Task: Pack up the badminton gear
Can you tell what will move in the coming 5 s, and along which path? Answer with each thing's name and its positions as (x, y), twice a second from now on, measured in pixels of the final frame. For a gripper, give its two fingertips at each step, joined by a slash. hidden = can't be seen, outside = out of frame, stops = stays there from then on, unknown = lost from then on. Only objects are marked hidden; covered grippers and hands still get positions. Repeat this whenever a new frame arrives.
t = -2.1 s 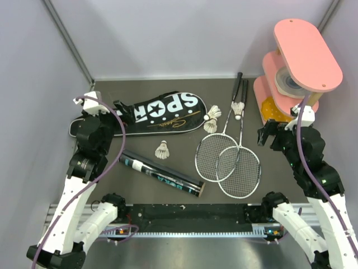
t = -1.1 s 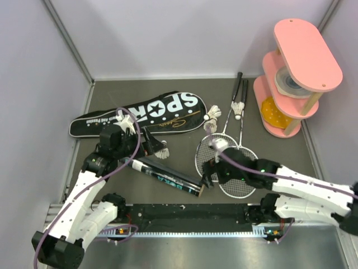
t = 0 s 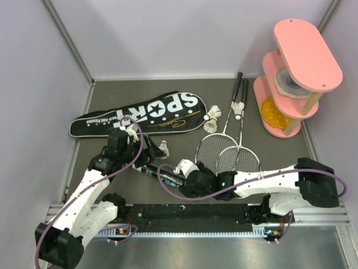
black shuttlecock tube: (161, 173) (161, 172) (163, 171) (161, 166) (161, 164) (161, 164) (159, 163) (155, 160) (152, 157) (156, 163) (166, 172)
clear round tube lid: hidden hidden (204, 186) (199, 184) (198, 184) (198, 183) (196, 184) (194, 171) (194, 155) (198, 155) (206, 156)
robot's left gripper: (153, 161)/(165, 154) (152, 152)/(164, 151) (154, 150)/(164, 155) (165, 171)/(173, 171) (164, 171)/(173, 170) (157, 169)/(166, 169) (152, 166)/(161, 167) (147, 157)/(156, 160) (158, 158)/(164, 162) (157, 150)/(168, 163) (180, 152)/(183, 173)
robot's right gripper: (189, 193)/(201, 176) (190, 190)/(197, 179) (192, 182)/(200, 174) (188, 177)/(195, 169) (189, 184)/(199, 173) (180, 180)/(190, 168) (182, 183)/(189, 172) (173, 172)/(183, 164) (171, 154)/(180, 154) (184, 156)/(193, 152) (188, 162)/(194, 157)

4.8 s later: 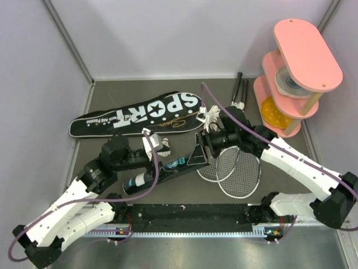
black shuttlecock tube: (166, 172) (166, 172) (172, 166) (176, 167) (180, 167) (193, 167) (205, 160) (206, 161) (207, 161) (212, 162) (222, 159)
clear round tube lid: (206, 156) (206, 155) (199, 133) (192, 122) (193, 121) (198, 123) (195, 122) (194, 123) (193, 126) (191, 127) (187, 124)
robot's left gripper: (171, 150)/(178, 170) (185, 157)/(187, 173) (183, 148)/(190, 161) (184, 147)/(191, 155) (185, 145)/(193, 154) (162, 136)/(172, 149) (187, 119)/(194, 129) (192, 125)/(196, 133) (194, 132)/(195, 133) (192, 133)/(192, 133) (173, 118)/(173, 118)
robot's right gripper: (189, 162)/(195, 157) (188, 160)/(194, 155) (197, 150)/(207, 144) (185, 139)/(197, 134) (183, 134)/(191, 131) (192, 137)/(200, 132) (193, 138)/(200, 127) (192, 141)/(198, 129) (192, 143)/(198, 131) (192, 145)/(198, 132) (196, 146)/(203, 135)

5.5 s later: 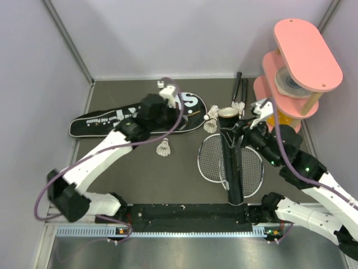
black shuttlecock tube: (232, 156) (235, 157) (232, 161) (211, 160) (196, 158) (189, 158) (176, 155) (128, 141) (109, 143) (113, 144) (117, 143)
clear round tube lid: (182, 120) (183, 139) (186, 143) (187, 143) hidden hidden hidden (187, 143) stops
robot's left gripper: (186, 122)/(186, 122) (189, 137)/(189, 137) (185, 138)/(197, 139) (179, 128)/(189, 135) (186, 137)/(199, 146) (188, 137)/(199, 147) (186, 137)/(197, 146) (122, 130)/(137, 130) (100, 133)/(116, 132) (103, 136)/(119, 134) (108, 134)/(124, 134)
robot's right gripper: (223, 127)/(236, 120) (230, 126)/(243, 121) (230, 128)/(242, 122) (214, 124)/(226, 123) (199, 121)/(210, 123) (196, 119)/(206, 121) (194, 121)/(207, 123) (184, 131)/(202, 129) (161, 154)/(172, 146) (163, 152)/(171, 145) (167, 141)/(167, 141)

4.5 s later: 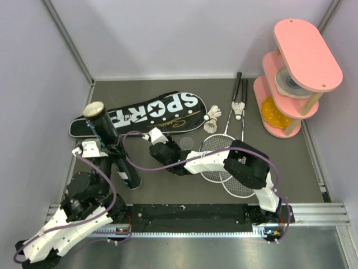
black shuttlecock tube: (113, 145) (117, 143) (149, 148) (159, 149) (162, 154) (163, 155) (162, 155) (162, 155) (159, 152) (149, 147) (148, 146)
white feather shuttlecock: hidden hidden (199, 128) (213, 140) (212, 141) (197, 135) (189, 138) (182, 139) (177, 131) (162, 120) (159, 119)
robot's left gripper: (104, 136)/(120, 134) (110, 133)/(126, 133) (149, 136)/(162, 146) (161, 140)/(171, 153) (166, 143)/(174, 157) (167, 145)/(175, 159) (168, 146)/(175, 160) (167, 146)/(175, 160) (162, 141)/(171, 154) (148, 135)/(161, 145) (147, 135)/(160, 144)
robot's right gripper: (163, 149)/(171, 143) (169, 141)/(169, 141) (204, 126)/(204, 126) (219, 136)/(219, 136) (216, 135)/(216, 135) (201, 132)/(201, 132) (190, 137)/(195, 135) (179, 143)/(188, 140) (216, 126)/(233, 122) (211, 131)/(223, 127) (209, 127)/(219, 124)

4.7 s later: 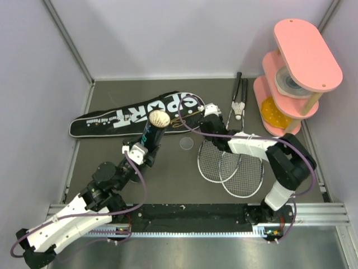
black shuttlecock tube: (148, 146) (148, 146) (151, 147) (161, 154) (170, 163) (171, 164) (170, 164) (170, 164) (169, 163) (166, 161) (164, 161)
white feather shuttlecock: (159, 119) (159, 119) (164, 121) (180, 133) (197, 150) (197, 151) hidden hidden hidden hidden hidden
white feather shuttlecock: (213, 113) hidden hidden (217, 129) (222, 151) (213, 153) (203, 152) hidden hidden (192, 146) (189, 145)
robot's left gripper: (147, 134)/(160, 144) (147, 135)/(160, 144) (148, 135)/(161, 145) (166, 144)/(175, 157) (177, 154)/(183, 170) (179, 156)/(184, 171) (178, 156)/(183, 171) (177, 155)/(182, 170) (175, 154)/(181, 169) (172, 151)/(180, 166) (171, 150)/(178, 165)
robot's right gripper: (208, 132)/(218, 129) (212, 123)/(217, 121) (219, 124)/(219, 124) (224, 131)/(224, 131) (226, 148)/(226, 148) (216, 149)/(216, 149) (203, 151)/(209, 149) (189, 153)/(198, 149) (199, 143)/(210, 139) (227, 114)/(242, 119) (218, 114)/(230, 117)

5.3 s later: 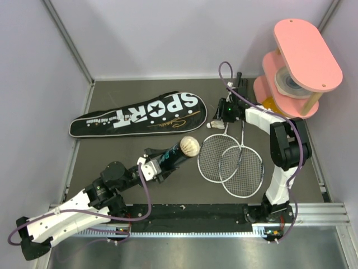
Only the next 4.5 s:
white feather shuttlecock: (190, 146) (190, 147) (200, 147) (202, 147) (202, 147) hidden hidden hidden hidden hidden
white feather shuttlecock: (216, 124) (219, 119) (232, 137) (231, 139) (217, 142) (204, 144) (201, 144) (199, 144) (198, 144) (196, 144)
robot's right gripper: (214, 119)/(219, 120) (218, 115)/(218, 115) (234, 134)/(234, 134) (237, 137)/(237, 137) (216, 140)/(216, 140) (197, 141)/(203, 138) (210, 138)/(221, 135) (187, 144)/(197, 141) (206, 133)/(219, 130) (234, 120)/(251, 128)

